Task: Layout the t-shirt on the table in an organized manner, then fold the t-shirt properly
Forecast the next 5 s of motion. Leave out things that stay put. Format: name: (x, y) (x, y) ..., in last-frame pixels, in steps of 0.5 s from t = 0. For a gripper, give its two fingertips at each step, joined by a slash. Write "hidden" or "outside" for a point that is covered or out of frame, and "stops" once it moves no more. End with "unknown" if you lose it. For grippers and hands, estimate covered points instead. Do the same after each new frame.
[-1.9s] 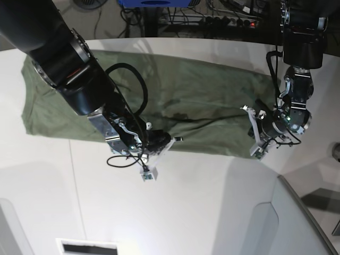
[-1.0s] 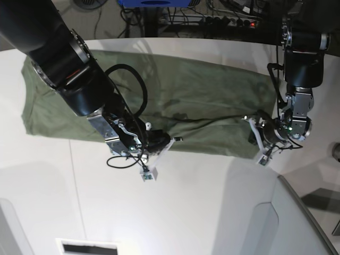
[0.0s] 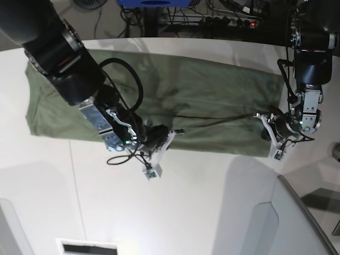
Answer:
green t-shirt: (150, 101) (152, 101) (152, 101) (152, 101) (152, 101) (152, 101) (152, 101) (152, 101) (152, 101) (153, 100) (168, 99)
robot's left gripper: (266, 136)/(266, 136) (283, 136)/(283, 135) (301, 127)/(301, 127) (320, 109)/(298, 109) (303, 100)/(287, 107) (290, 109)/(274, 117) (281, 113)/(265, 120) (273, 115)/(261, 121) (271, 114)/(266, 116) (272, 113)/(271, 113) (290, 119)/(288, 119)
robot's right gripper: (168, 147)/(168, 147) (108, 146)/(107, 145) (84, 136)/(83, 136) (84, 131)/(84, 130) (91, 127)/(90, 127) (92, 127)/(92, 127) (89, 128)/(89, 127) stops

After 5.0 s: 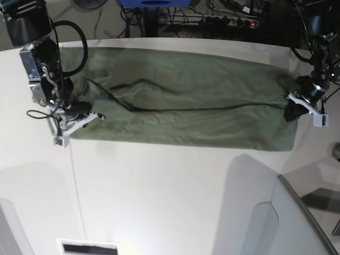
green t-shirt: (168, 99) (155, 98) (145, 97) (143, 97) stops
robot's left gripper: (290, 119)/(288, 119) (244, 124)/(242, 123) (199, 116)/(198, 115) (189, 114)/(188, 113) (183, 116)/(181, 114) (176, 110)/(175, 108) (177, 110)/(175, 108) (170, 108)/(166, 103) (169, 102)/(165, 96) (155, 98)/(152, 92) (162, 130)/(162, 130)

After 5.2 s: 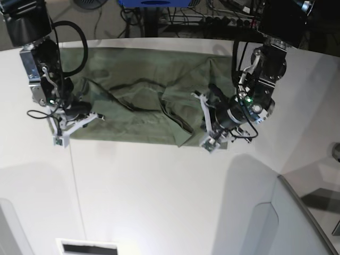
robot's left gripper: (203, 129)/(203, 129) (216, 117)/(216, 117) (204, 108)/(204, 108) (187, 93)/(186, 93) (157, 76)/(157, 75) (171, 91)/(171, 91) (169, 71)/(169, 71) (184, 94)/(184, 94) (201, 122)/(201, 122) (186, 125)/(186, 125) (153, 133)/(153, 132)

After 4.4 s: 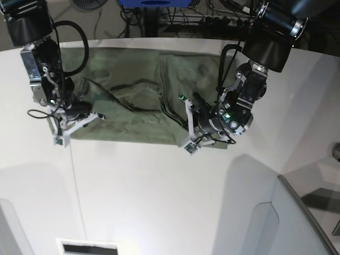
robot's left gripper: (189, 125)/(189, 125) (163, 134)/(163, 134) (132, 144)/(132, 144) (175, 142)/(175, 142) (159, 135)/(159, 135) (219, 128)/(219, 128) (289, 103)/(289, 103) (290, 96)/(290, 96) (295, 94)/(295, 94) (293, 90)/(293, 90) (293, 93)/(293, 93)
robot's right gripper: (89, 125)/(89, 125) (89, 125)/(89, 125) (88, 126)/(88, 125) (88, 125)/(87, 125) (89, 125)/(88, 125) (88, 135)/(87, 134) (60, 141)/(49, 116) (53, 117)/(42, 96) (73, 111)/(59, 95) (83, 103)/(67, 90) (101, 98)/(86, 88)

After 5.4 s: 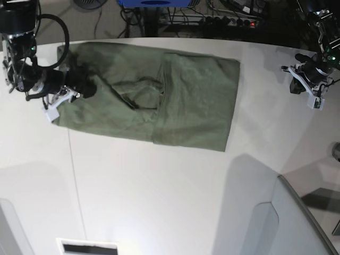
green t-shirt: (148, 96) (143, 101) (145, 103) (146, 105) (148, 105) (151, 105) (156, 105) (160, 105) (162, 105) (165, 105) (167, 104)
robot's left gripper: (293, 92)/(293, 92) (291, 91)/(291, 91) (255, 97)/(255, 97) (219, 108)/(219, 108) (208, 106)/(207, 106) (198, 106)/(198, 106) (195, 106)/(195, 106) (209, 112)/(209, 112) (233, 113)/(233, 113) (278, 100)/(278, 100) (283, 95)/(283, 95)
robot's right gripper: (95, 92)/(91, 89) (85, 101)/(84, 100) (79, 105)/(77, 104) (92, 112)/(90, 111) (112, 119)/(110, 118) (136, 121)/(134, 120) (154, 118)/(152, 118) (156, 119)/(154, 118) (166, 121)/(164, 121) (174, 120)/(172, 120) (176, 120)/(175, 120)

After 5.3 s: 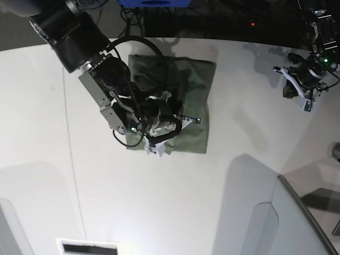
robot's right gripper: (181, 115)/(179, 114) (194, 113)/(179, 110) (216, 108)/(197, 106) (226, 107)/(208, 111) (167, 105)/(167, 105) (157, 106)/(157, 106) (179, 127)/(179, 127) (173, 141)/(172, 141) (127, 137)/(126, 136) (140, 152)/(140, 152) (126, 146)/(125, 146)

